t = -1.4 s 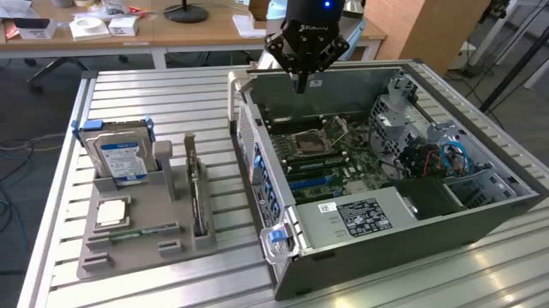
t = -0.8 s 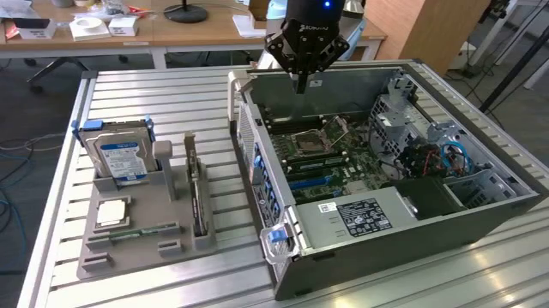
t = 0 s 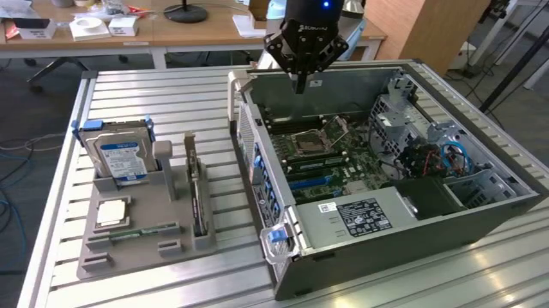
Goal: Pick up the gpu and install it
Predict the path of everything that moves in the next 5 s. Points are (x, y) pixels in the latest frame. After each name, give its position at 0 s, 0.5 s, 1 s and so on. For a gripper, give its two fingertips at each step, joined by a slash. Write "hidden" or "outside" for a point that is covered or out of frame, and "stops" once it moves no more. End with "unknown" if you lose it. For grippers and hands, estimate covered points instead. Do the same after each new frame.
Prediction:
gripper: (297, 91)/(297, 91) (292, 91)/(292, 91) (284, 92)/(284, 92) (278, 93)/(278, 93) (272, 94)/(272, 94) (266, 95)/(266, 95) (260, 96)/(260, 96) (253, 97)/(252, 97) (245, 98)/(245, 98) (238, 99)/(237, 99) (230, 100)/(230, 100)

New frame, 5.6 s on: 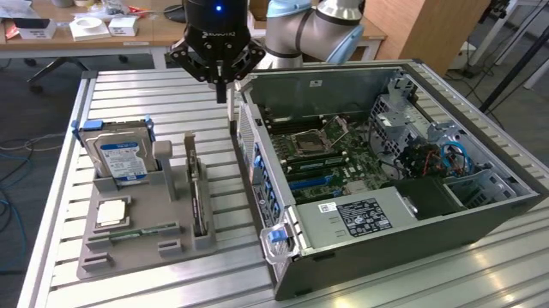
gripper: (221, 101)/(221, 101) (214, 102)/(214, 102) (206, 103)/(206, 103) (198, 104)/(198, 104) (192, 105)/(192, 105) (186, 106)/(186, 106) (186, 106)/(186, 106) (187, 108)/(187, 108) (187, 113)/(187, 113) (188, 117)/(188, 117) (187, 121)/(187, 121)

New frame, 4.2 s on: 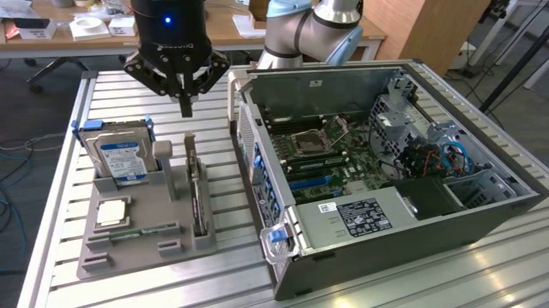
gripper: (187, 115)/(187, 115) (188, 119)/(188, 119) (187, 123)/(187, 123) (186, 126)/(186, 126) (185, 128)/(185, 128) (184, 130)/(184, 130) (184, 130)/(184, 130) (184, 130)/(184, 130) (185, 130)/(184, 130) (193, 130)/(176, 131) (196, 129)/(172, 131)

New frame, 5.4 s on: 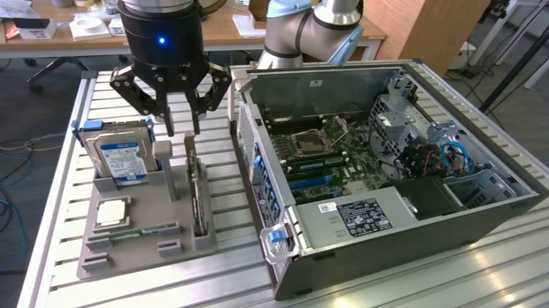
gripper: (196, 132)/(173, 133) (197, 136)/(174, 138) (197, 141)/(175, 143) (198, 145)/(176, 147) (198, 149)/(177, 151) (199, 154)/(177, 156) (199, 158)/(178, 160) (200, 161)/(179, 163) (200, 165)/(180, 167) (201, 168)/(180, 170) (201, 172)/(181, 175)

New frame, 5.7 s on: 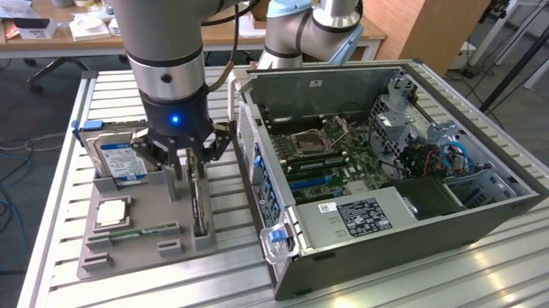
gripper: (202, 175)/(181, 177) (202, 177)/(182, 180) (203, 178)/(183, 180) (203, 181)/(183, 183) (204, 184)/(184, 187) (204, 185)/(184, 188) (205, 188)/(185, 191) (205, 191)/(186, 193) (206, 193)/(186, 195) stops

